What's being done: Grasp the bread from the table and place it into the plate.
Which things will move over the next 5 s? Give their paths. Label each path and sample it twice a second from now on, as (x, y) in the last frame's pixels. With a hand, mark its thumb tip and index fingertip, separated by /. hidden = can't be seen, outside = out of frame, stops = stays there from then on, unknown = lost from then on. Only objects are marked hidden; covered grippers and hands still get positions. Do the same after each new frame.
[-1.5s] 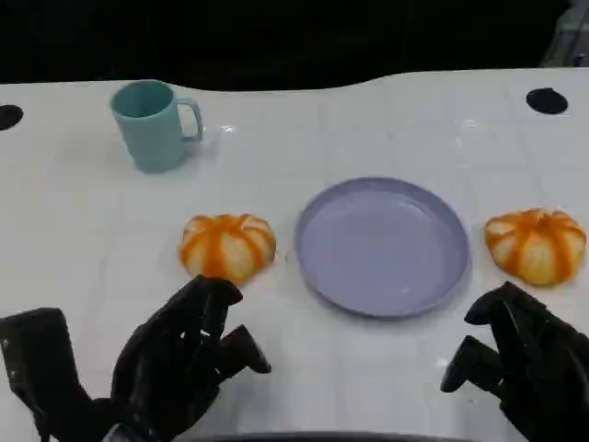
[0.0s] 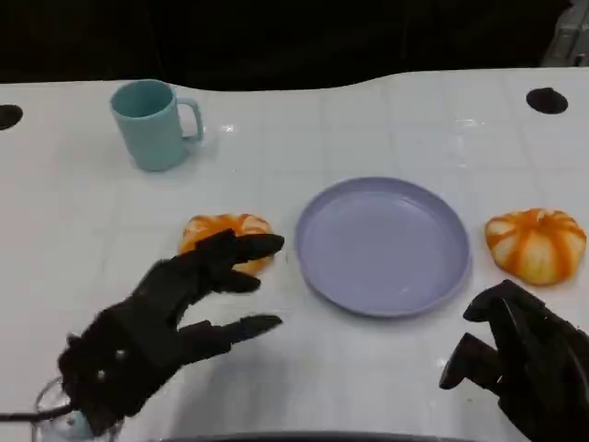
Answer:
orange striped bread roll: (227, 249) (227, 249) (227, 249) (227, 249) (232, 233) (237, 217) (241, 202) (292, 175) (357, 187) (400, 206) (370, 250)
left robot hand: (279, 320)/(281, 242) (235, 291)/(270, 187) (224, 295)/(267, 206) (224, 282)/(259, 215) (228, 268)/(256, 205) (232, 254)/(254, 194) (236, 239)/(252, 183) (286, 212)/(303, 155) (349, 222)/(367, 166) (391, 239)/(413, 183) (362, 278)/(389, 217)
right robot hand: (444, 385)/(467, 316) (445, 385)/(467, 316) (444, 386)/(467, 317) (446, 395)/(469, 325) (447, 396)/(470, 326) (448, 398)/(471, 328) (448, 399)/(471, 329) (447, 399)/(470, 329) (444, 400)/(467, 329) (441, 403)/(463, 332) (440, 404)/(463, 333)

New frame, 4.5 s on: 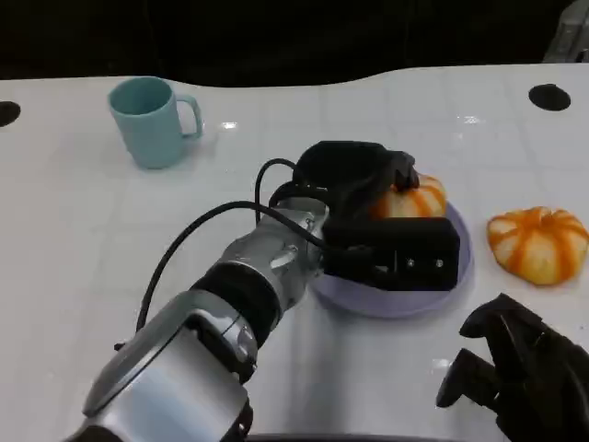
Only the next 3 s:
orange striped bread roll: (400, 206) (370, 250) (367, 245) stops
purple plate: (383, 247) (383, 247) (388, 236) stops
left robot hand: (391, 239)/(413, 183) (362, 278)/(389, 217) (352, 275)/(383, 213) (351, 246)/(370, 183) (350, 216)/(358, 154) (335, 221)/(328, 158) (297, 280)/(271, 211)
right robot hand: (441, 403)/(463, 332) (440, 404)/(463, 333) (442, 402)/(464, 332) (444, 399)/(466, 329) (445, 396)/(468, 326) stops

